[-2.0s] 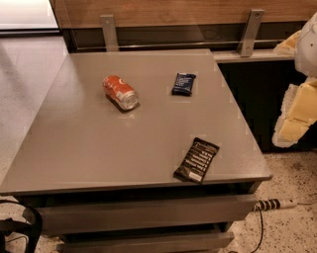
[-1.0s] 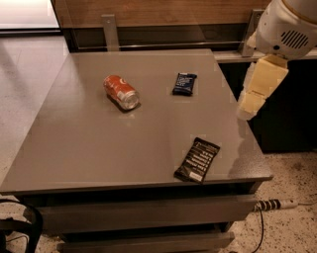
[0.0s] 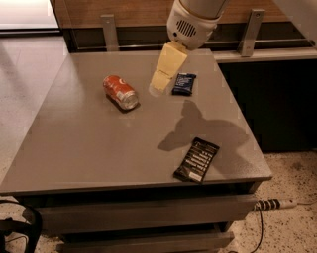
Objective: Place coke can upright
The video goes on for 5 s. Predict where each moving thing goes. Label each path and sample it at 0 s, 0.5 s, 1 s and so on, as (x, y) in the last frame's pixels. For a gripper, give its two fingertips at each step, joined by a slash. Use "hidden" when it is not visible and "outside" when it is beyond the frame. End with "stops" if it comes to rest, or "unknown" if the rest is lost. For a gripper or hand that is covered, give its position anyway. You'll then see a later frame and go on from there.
robot gripper: (156, 93)/(191, 42) (138, 89)/(178, 43) (123, 85)/(165, 45) (113, 83)/(157, 47) (111, 83)/(160, 51) (108, 84)/(161, 56) (100, 85)/(155, 60) (94, 84)/(148, 64) (91, 83)/(145, 65) (93, 85)/(148, 66) (95, 85)/(152, 66)

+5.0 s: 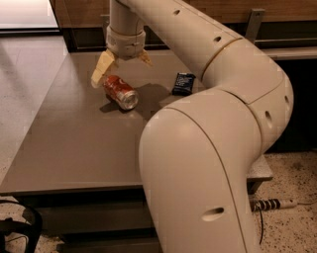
robot gripper: (95, 85)/(152, 66) (91, 87)/(147, 65) (90, 88)/(145, 66) (91, 94)/(145, 71) (91, 98)/(145, 75) (94, 101)/(144, 79) (98, 103)/(140, 84) (109, 101)/(133, 85) (110, 100)/(131, 85) (109, 100)/(129, 84) (109, 96)/(130, 81)

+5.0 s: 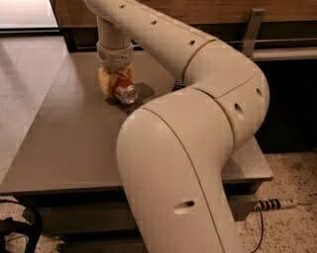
red coke can: (121, 87) (127, 81) (134, 74) (134, 63) (129, 54) (129, 52) (123, 54) (117, 54) (112, 55) (107, 58) (104, 61)
robot gripper: (109, 96)/(130, 81) (114, 90)/(136, 74) (120, 83)/(143, 66) (120, 72)/(141, 56) (114, 63)/(135, 47) (113, 61)/(133, 46) (107, 61)/(127, 44) (100, 59)/(120, 42) (94, 59)/(114, 41) (89, 61)/(110, 42) (87, 64)/(109, 43)

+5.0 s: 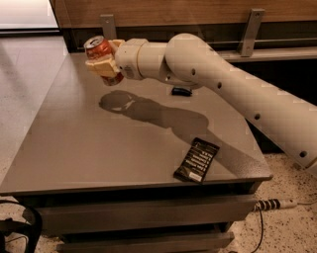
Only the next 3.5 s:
red coke can: (104, 61) (107, 65) (110, 70) (112, 76) (112, 82) (112, 86) stops
robot gripper: (87, 64)/(109, 43) (90, 66)/(112, 47) (94, 71)/(115, 54) (96, 76)/(117, 60) (96, 81)/(118, 67) (96, 85)/(118, 72) stops

